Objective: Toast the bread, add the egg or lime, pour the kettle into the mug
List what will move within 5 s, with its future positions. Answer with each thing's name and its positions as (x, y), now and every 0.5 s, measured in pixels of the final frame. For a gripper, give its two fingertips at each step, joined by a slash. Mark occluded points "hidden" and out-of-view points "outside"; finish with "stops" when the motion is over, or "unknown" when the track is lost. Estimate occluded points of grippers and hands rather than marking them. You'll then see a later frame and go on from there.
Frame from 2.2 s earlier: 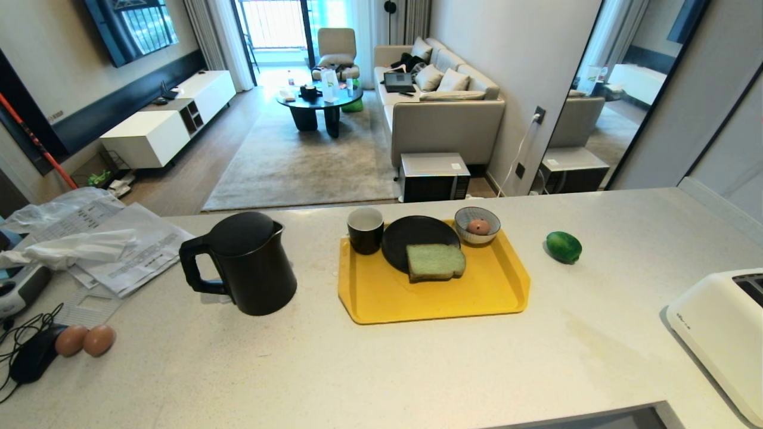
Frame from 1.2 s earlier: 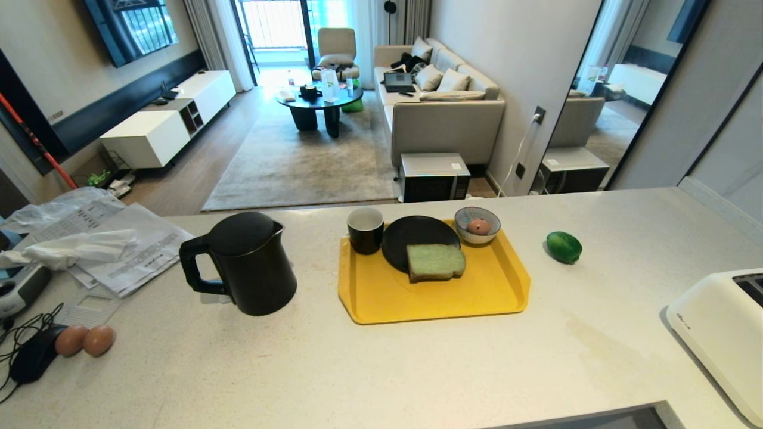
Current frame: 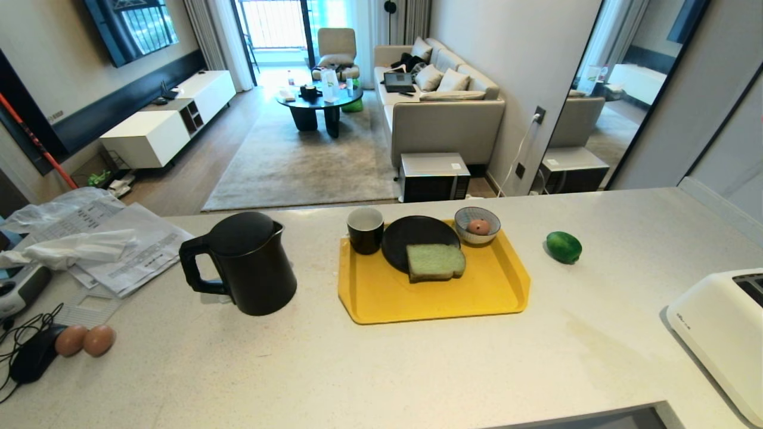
green lime: (563, 247) (563, 247) (563, 247) (563, 247) (563, 247) (563, 246) (575, 234) (585, 225) (589, 222) (589, 222) (593, 227)
black kettle: (244, 263) (244, 263) (244, 263) (244, 263) (244, 263) (244, 263) (234, 253) (224, 245) (221, 243) (221, 243) (217, 250)

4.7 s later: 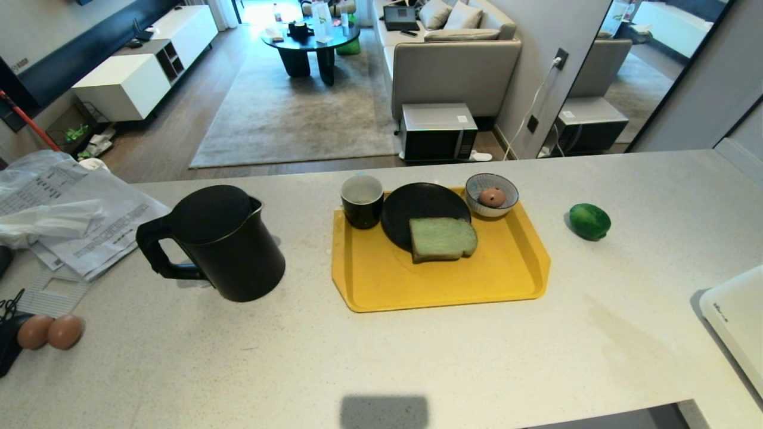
green lime: (589, 222) (595, 230) (600, 236) stops
black kettle: (221, 243) (215, 253) (211, 261) stops
robot's right gripper: outside outside outside outside outside outside (664, 238)/(665, 237) (641, 250)/(666, 233) (616, 259)/(654, 230) (582, 248)/(625, 228) (585, 245)/(629, 227)

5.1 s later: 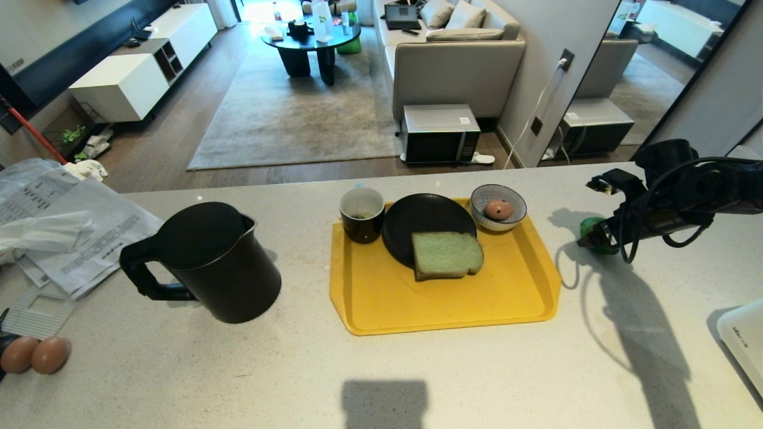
green lime: (600, 236) (600, 236) (603, 235) (610, 245) (618, 256) (561, 271) (532, 271) (520, 272) stops
robot's right gripper: (583, 244)/(628, 226) (579, 245)/(621, 229) (590, 243)/(617, 233) (607, 238)/(636, 228) (604, 275)/(636, 258) (551, 288)/(579, 268) (521, 282)/(545, 265) (511, 282)/(534, 265) stops

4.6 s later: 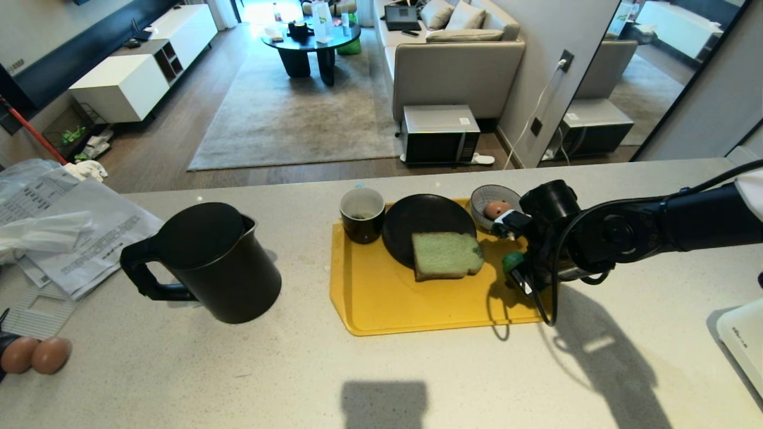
robot's right gripper: (514, 283)/(538, 266) (512, 285)/(541, 265) (511, 281)/(549, 255) (550, 243)/(580, 228) (637, 193)/(638, 193) outside outside outside outside outside outside

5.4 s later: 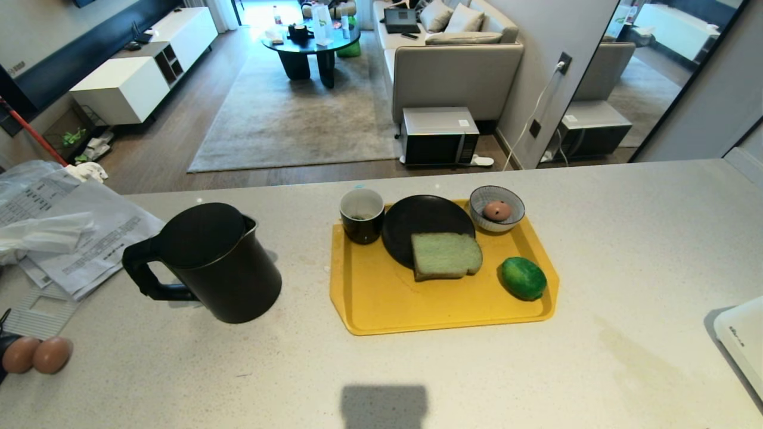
robot's left gripper: outside outside (43, 337)/(45, 337) (66, 381)/(68, 381) (68, 362)/(102, 359) (81, 353)/(142, 348) (91, 318)/(158, 311) (96, 298)/(163, 290) (103, 287)/(168, 280) (108, 278)/(170, 274) (129, 272)/(184, 275)

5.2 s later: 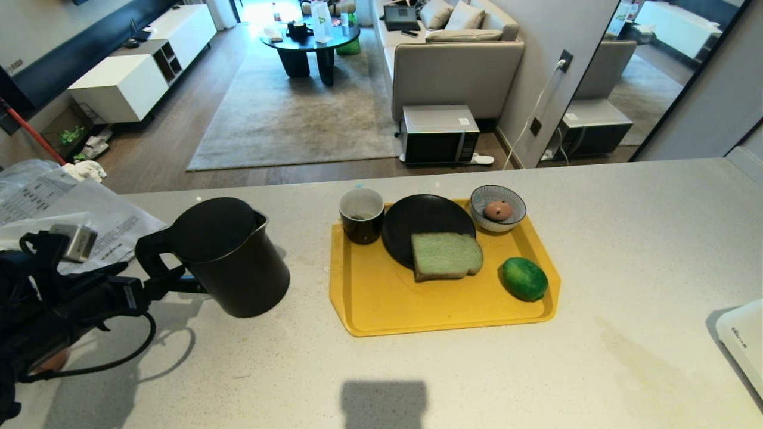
black kettle: (223, 255) (223, 255) (224, 255) (226, 254) (229, 253) (233, 252) (235, 251) (233, 252) (222, 242) (212, 220) (202, 171)
robot's left gripper: (128, 272)/(183, 274) (121, 262)/(177, 264) (139, 254)/(191, 259) (143, 251)/(194, 256) (145, 246)/(196, 251) (153, 245)/(203, 250) (157, 244)/(206, 249) (174, 246)/(195, 248) (176, 241)/(189, 241) (160, 201)/(174, 201) (136, 152)/(151, 152)

